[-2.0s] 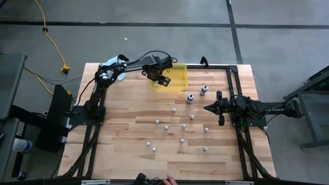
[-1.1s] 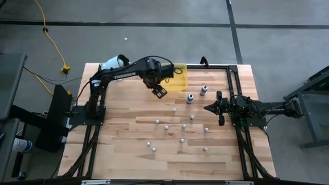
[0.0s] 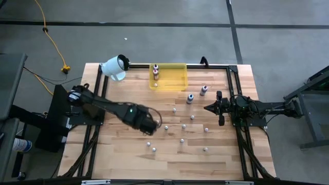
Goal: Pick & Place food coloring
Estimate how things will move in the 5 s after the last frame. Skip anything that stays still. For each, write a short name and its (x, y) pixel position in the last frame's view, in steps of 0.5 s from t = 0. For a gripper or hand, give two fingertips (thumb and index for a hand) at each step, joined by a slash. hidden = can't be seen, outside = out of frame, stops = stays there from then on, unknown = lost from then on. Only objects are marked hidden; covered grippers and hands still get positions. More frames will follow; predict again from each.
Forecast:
robot's left gripper: (138, 122)/(143, 125) (144, 137)/(150, 139) (146, 144)/(152, 146) (148, 144)/(154, 145) (147, 144)/(153, 145) (147, 144)/(153, 145) (147, 144)/(152, 145) (150, 144)/(151, 144) (150, 142)/(152, 142) (153, 121)/(155, 121) (156, 90)/(157, 90)

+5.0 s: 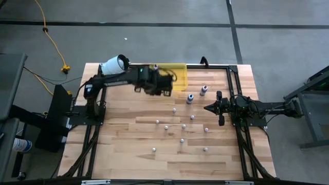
robot's left gripper: (156, 90)/(157, 90) (161, 79)/(161, 79) (159, 79)/(160, 79) (160, 80)/(160, 80) (160, 82)/(161, 82) (160, 86)/(161, 86) (159, 85)/(162, 86) (160, 85)/(162, 86) (161, 84)/(163, 85) (164, 79)/(167, 80) (160, 86)/(163, 88)

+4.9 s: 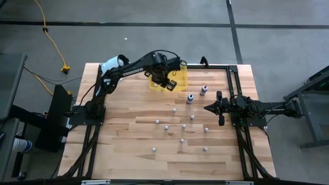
robot's left gripper: (160, 84)/(163, 85) (163, 100)/(165, 102) (156, 126)/(159, 127) (155, 141)/(159, 142) (153, 145)/(161, 147) (150, 149)/(159, 151) (152, 148)/(158, 150) (153, 150)/(156, 151) (155, 150)/(157, 151) (162, 137)/(164, 138) (166, 115)/(167, 116)

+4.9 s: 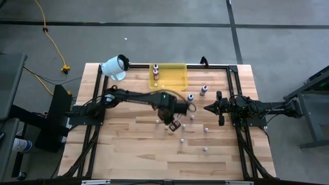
robot's left gripper: (166, 120)/(167, 121) (165, 100)/(166, 101) (162, 87)/(162, 89) (158, 79)/(159, 80) (156, 80)/(157, 81) (157, 81)/(158, 82) (157, 83)/(158, 85) (159, 83)/(160, 85) (158, 84)/(159, 85) (157, 83)/(159, 87) (159, 80)/(161, 84)

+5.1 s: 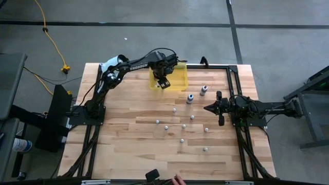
robot's left gripper: (160, 79)/(162, 83) (163, 80)/(165, 84) (164, 95)/(166, 99) (164, 108)/(166, 113) (158, 115)/(162, 118) (155, 116)/(159, 119) (156, 117)/(160, 120) (155, 121)/(160, 123) (155, 120)/(160, 122) (156, 121)/(160, 123) (158, 121)/(159, 121)

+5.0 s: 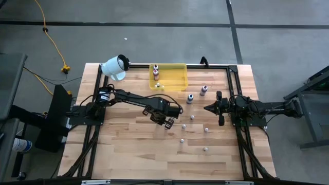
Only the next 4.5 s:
human hand: outside outside outside (167, 183)/(169, 179) (167, 180)/(169, 177) (170, 181)/(172, 176) (174, 182)/(174, 177) stops
robot's left gripper: (158, 121)/(159, 121) (162, 103)/(163, 104) (161, 84)/(162, 85) (158, 77)/(159, 77) (158, 77)/(158, 78) (160, 78)/(160, 79) (161, 80)/(162, 81) stops

